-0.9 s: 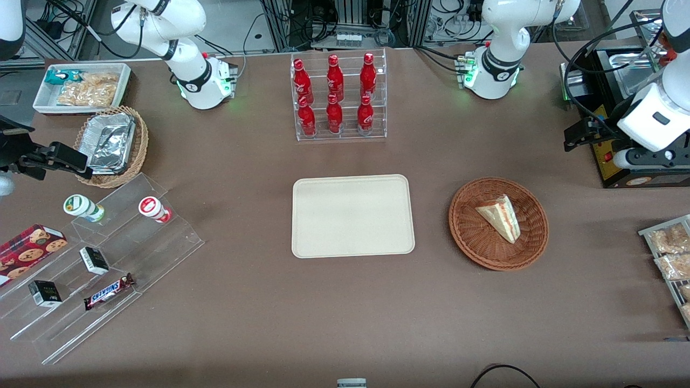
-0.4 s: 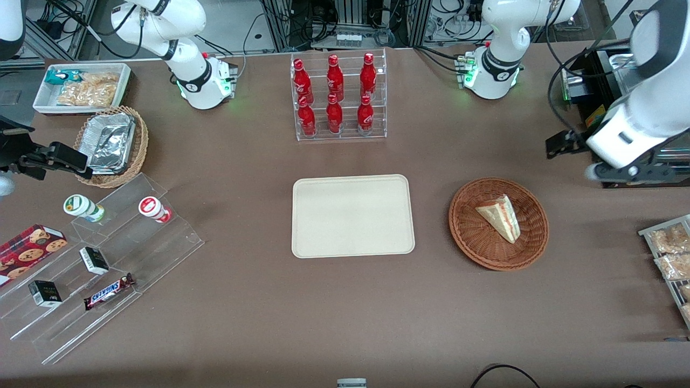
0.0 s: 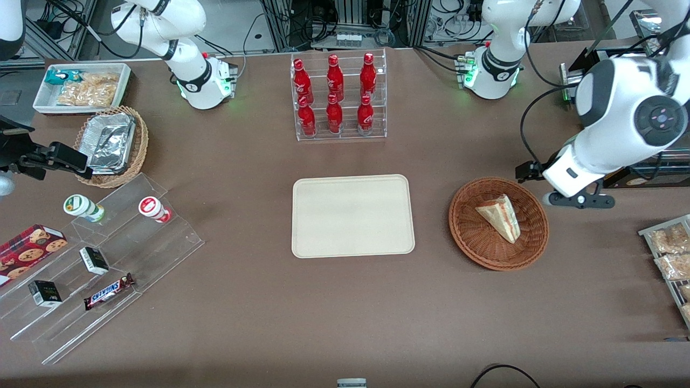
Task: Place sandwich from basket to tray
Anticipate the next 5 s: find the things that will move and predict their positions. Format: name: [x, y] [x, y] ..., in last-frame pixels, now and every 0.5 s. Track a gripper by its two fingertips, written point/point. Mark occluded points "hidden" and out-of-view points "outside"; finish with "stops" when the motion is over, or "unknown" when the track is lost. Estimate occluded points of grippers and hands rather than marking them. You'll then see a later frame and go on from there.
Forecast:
triangular sandwich: [499, 218] [499, 218] [499, 218] [499, 218] [499, 226] [457, 224] [407, 223] [363, 221] [353, 217] stops
gripper: [520, 181]/[556, 183] [503, 200]/[534, 197] [494, 213]/[515, 197] [491, 217]/[504, 205] [495, 217]/[501, 214] [471, 203]/[477, 202] [403, 207]/[408, 207] [354, 206]/[359, 205] [350, 205]/[356, 205] [340, 207]/[364, 205] [358, 204]/[391, 197]

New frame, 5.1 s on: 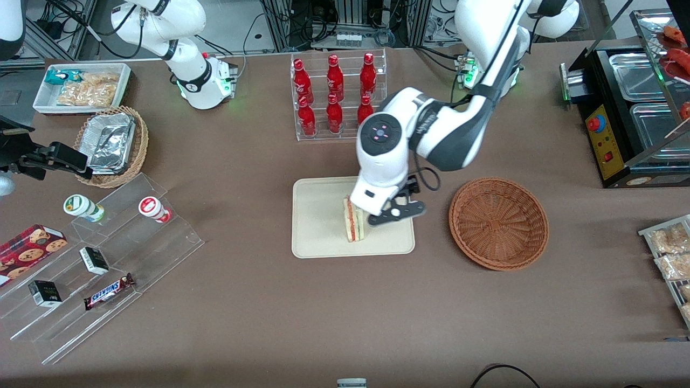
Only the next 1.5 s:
gripper: [373, 207]/[405, 198] [426, 222]/[458, 209] [466, 203]/[501, 191] [518, 169]/[557, 167]

